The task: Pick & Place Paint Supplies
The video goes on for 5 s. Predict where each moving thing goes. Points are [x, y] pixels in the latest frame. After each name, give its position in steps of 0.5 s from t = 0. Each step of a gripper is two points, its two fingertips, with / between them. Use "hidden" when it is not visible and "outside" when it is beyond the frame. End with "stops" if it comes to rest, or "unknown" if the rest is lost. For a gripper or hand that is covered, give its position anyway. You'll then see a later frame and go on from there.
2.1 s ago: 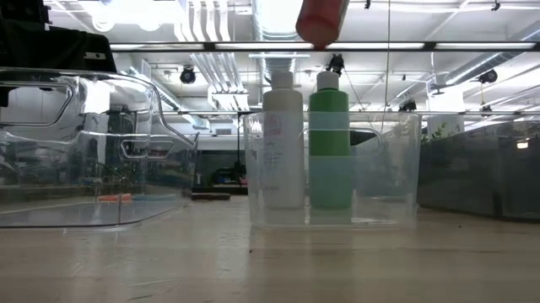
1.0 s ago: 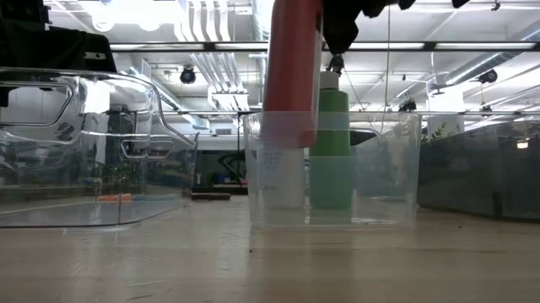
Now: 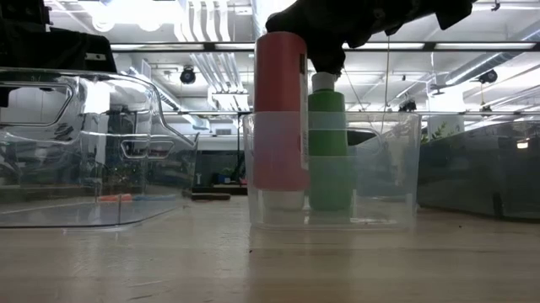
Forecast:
large red paint bottle: [281, 108] [284, 106] [281, 80] [295, 101] [289, 114] [285, 121] [284, 120] [291, 131] stops
robot's right gripper: [268, 40]/[266, 54] [273, 31]/[270, 45] [265, 5]/[265, 20] [273, 26]/[274, 41] [261, 38]/[264, 52] [261, 44]/[264, 56] [261, 43]/[264, 56] [260, 39]/[264, 58] outside/[270, 4] [295, 16]/[293, 28] [281, 81]/[279, 87]

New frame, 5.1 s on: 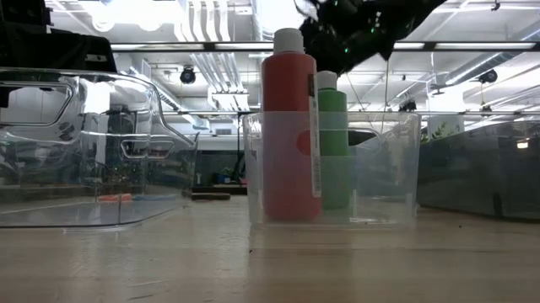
robot's right gripper: [279, 91]/[278, 95] [273, 118]/[273, 125] [273, 129]/[273, 137] [273, 139]/[274, 146] [274, 143]/[275, 149] [273, 142]/[273, 147] [270, 136]/[271, 141] [272, 140]/[273, 146] [275, 150]/[275, 156] [270, 149]/[271, 155] [270, 149]/[271, 155]

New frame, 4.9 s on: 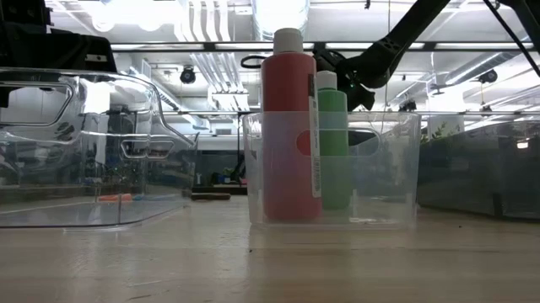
small orange paint bottle: hidden hidden hidden hidden hidden [319, 23] [344, 8] [346, 56] [343, 87] [356, 125] [359, 144]
robot's right gripper: [270, 149]/[271, 155] [270, 151]/[271, 154] [270, 150]/[270, 153] [268, 133]/[268, 136] [281, 64]/[281, 68] outside/[317, 5] outside [333, 15]/[330, 29] [331, 46]/[330, 58] [342, 81]/[341, 91] [345, 91]/[343, 102]

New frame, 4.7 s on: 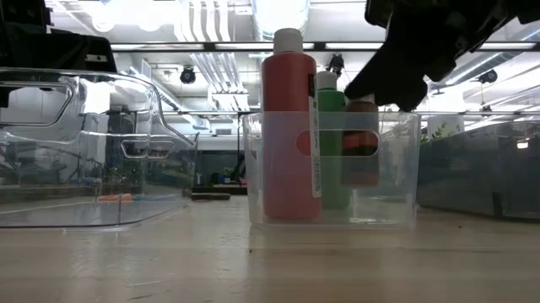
small orange paint bottle: [361, 140] [358, 147] [353, 159] stops
robot's right gripper: [345, 94]/[344, 104] [341, 102]/[340, 112] [333, 115]/[333, 124] [335, 115]/[334, 127] [337, 86]/[334, 102] [359, 35]/[356, 55] [379, 81]/[386, 89] [376, 117]/[385, 121] [379, 150]/[387, 153] [367, 166]/[375, 167] [380, 189]/[386, 188]

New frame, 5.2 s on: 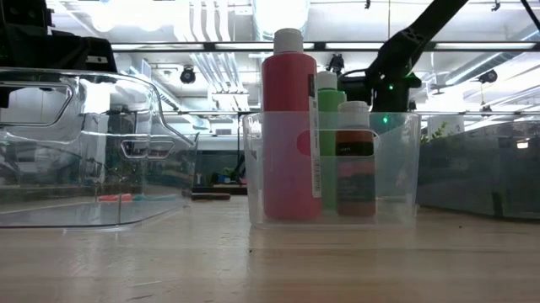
thin dark paintbrush: hidden hidden hidden hidden hidden hidden hidden [382, 111] [436, 88] [500, 114] [522, 160]
robot's right gripper: [380, 194]/[386, 193] [379, 200]/[386, 199] [379, 205]/[386, 204] [380, 205]/[380, 205] [379, 204]/[379, 204] [374, 189]/[374, 189] [356, 160]/[357, 160] [352, 102]/[352, 103] [398, 88]/[399, 88] [453, 115]/[453, 116] [479, 168]/[480, 168]

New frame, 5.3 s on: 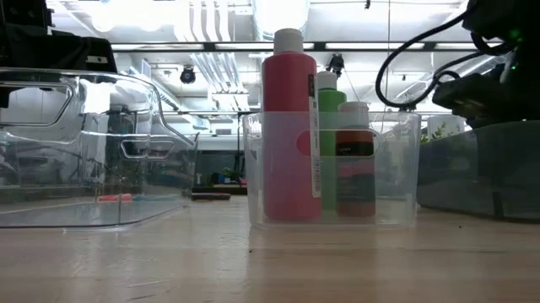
thin dark paintbrush: [528, 187] [531, 198] [532, 203] stops
robot's right gripper: [487, 184]/[487, 184] [491, 191]/[492, 191] [490, 193]/[491, 193] [482, 190]/[495, 194] [474, 161]/[487, 166] [456, 92]/[466, 94] [427, 110]/[437, 110] [423, 151]/[432, 152] [424, 174]/[433, 174] [422, 191]/[431, 191] [422, 200]/[431, 199]

